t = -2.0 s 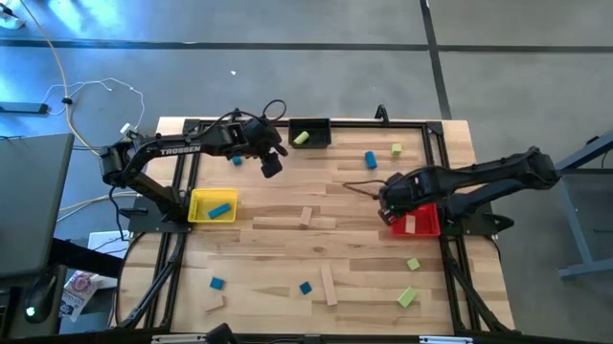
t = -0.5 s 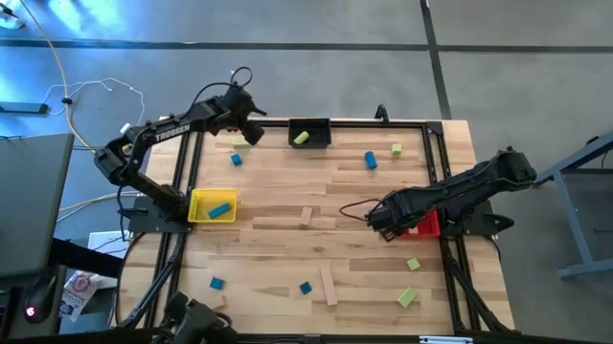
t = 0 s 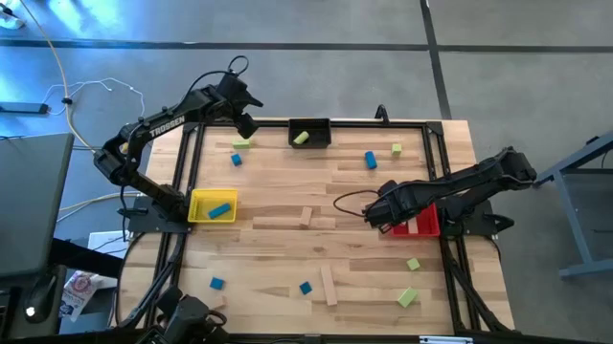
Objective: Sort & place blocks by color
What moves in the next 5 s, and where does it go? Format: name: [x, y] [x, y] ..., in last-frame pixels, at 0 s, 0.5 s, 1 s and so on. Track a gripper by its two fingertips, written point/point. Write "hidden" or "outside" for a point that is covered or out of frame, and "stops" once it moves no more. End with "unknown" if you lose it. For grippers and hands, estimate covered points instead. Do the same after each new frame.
green arch block: [241, 144] [241, 144] [241, 144] [241, 144] [241, 144] hidden hidden hidden hidden [299, 125] [301, 127]
robot's left gripper: [238, 110]/[246, 119] [238, 124]/[240, 135] [237, 133]/[238, 144] [238, 140]/[238, 150] [239, 140]/[239, 150] [240, 140]/[240, 150] [242, 142]/[242, 152] [244, 149]/[244, 149] [255, 141]/[255, 141] [293, 132]/[293, 133] [308, 127]/[308, 128]
robot's right gripper: [395, 213]/[406, 206] [393, 211]/[403, 204] [391, 209]/[401, 202] [390, 209]/[400, 202] [388, 210]/[398, 203] [386, 210]/[396, 203] [385, 211]/[395, 204] [385, 211]/[395, 204] [385, 210]/[395, 204] [380, 210]/[390, 203] [377, 210]/[387, 203]

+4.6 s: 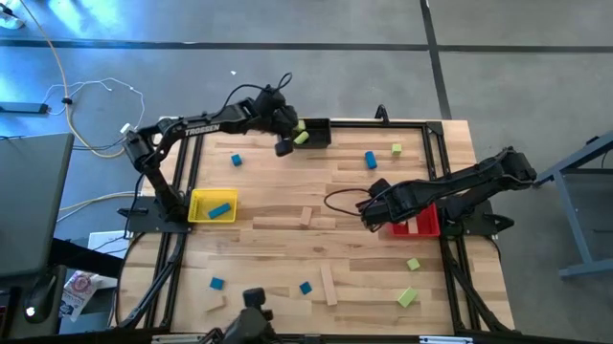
green arch block: [299, 125] [302, 127] [305, 129] [310, 133] [315, 137] stops
robot's left gripper: [298, 130]/[298, 130] [307, 129]/[307, 129] [303, 135]/[304, 136] [304, 127]/[306, 133] [304, 125]/[306, 133] [303, 125]/[304, 134] [291, 146]/[292, 155] [293, 170]/[292, 179] [294, 177]/[292, 187] [293, 170]/[292, 179] [287, 152]/[287, 162]
robot's right gripper: [379, 210]/[389, 203] [377, 210]/[386, 203] [376, 210]/[385, 203] [374, 210]/[384, 203] [371, 203]/[381, 196] [373, 185]/[383, 179] [369, 166]/[379, 161] [368, 157]/[377, 152] [367, 165]/[376, 160] [369, 166]/[373, 164] [361, 173]/[365, 170]

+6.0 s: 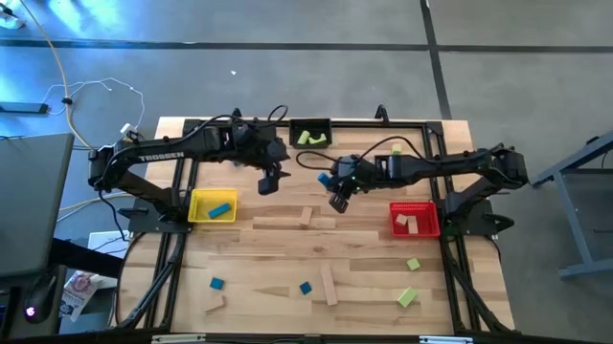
blue cylinder block: [326, 181] [311, 181] [305, 179] [304, 178] [297, 181] hidden hidden hidden hidden hidden hidden
robot's left gripper: [289, 159]/[290, 173] [297, 166]/[297, 181] [304, 169]/[303, 184] [304, 171]/[305, 180] [302, 176]/[302, 182] [269, 187]/[269, 193] [230, 194]/[231, 200] [214, 197]/[215, 202] [210, 201]/[212, 207] stops
robot's right gripper: [327, 188]/[330, 183] [312, 189]/[313, 183] [305, 186]/[307, 180] [305, 185]/[306, 179] [305, 188]/[307, 178] [307, 191]/[310, 179] [309, 192]/[311, 180] [310, 189]/[313, 178] [310, 189]/[313, 178] [310, 195]/[313, 184] [309, 199]/[312, 189]

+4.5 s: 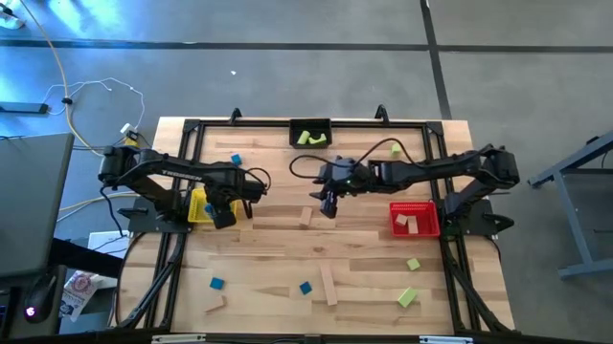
robot's left gripper: [214, 200]/[216, 207] [213, 200]/[215, 211] [230, 195]/[231, 207] [252, 191]/[254, 202] [276, 186]/[278, 198] [261, 189]/[264, 200] stops
robot's right gripper: [310, 195]/[313, 184] [309, 199]/[312, 189] [302, 200]/[302, 188] [302, 197]/[301, 185] [310, 196]/[310, 184] [306, 208]/[301, 197] [308, 219]/[301, 210] [309, 220]/[300, 213] [309, 223]/[300, 216] [309, 215]/[302, 207] [314, 224]/[308, 215]

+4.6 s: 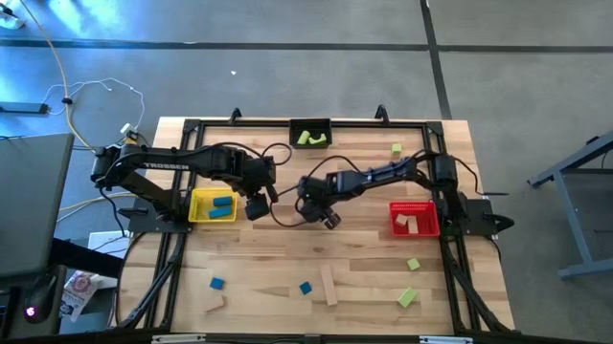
robot's right gripper: [312, 217]/[305, 208] [314, 225]/[308, 216] [308, 227]/[305, 217] [303, 228]/[302, 217] [303, 224]/[303, 214] [310, 220]/[310, 215] [336, 203]/[337, 197] [374, 195]/[377, 190] [394, 201]/[398, 198] [406, 219]/[410, 216] [409, 232]/[420, 226]

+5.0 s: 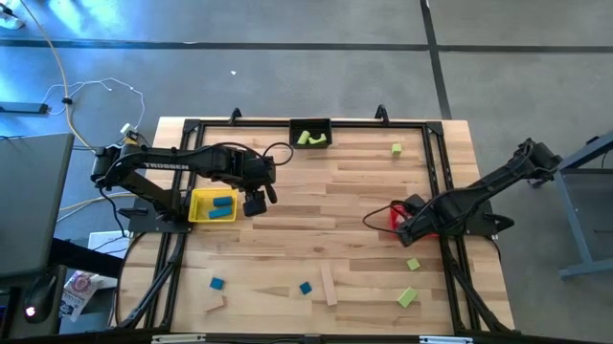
robot's left gripper: [261, 182]/[263, 193] [260, 175]/[263, 187] [247, 148]/[253, 157] [235, 139]/[242, 148] [237, 148]/[243, 156] [236, 150]/[241, 158] [233, 154]/[238, 162] [233, 158]/[238, 166] [235, 161]/[237, 165] [228, 164]/[231, 168] [215, 189]/[217, 193]
robot's right gripper: [409, 232]/[420, 226] [401, 225]/[413, 218] [384, 216]/[394, 208] [382, 214]/[392, 205] [382, 213]/[392, 204] [382, 213]/[392, 204] [381, 213]/[391, 204] [381, 213]/[391, 204] [381, 213]/[391, 204] stops

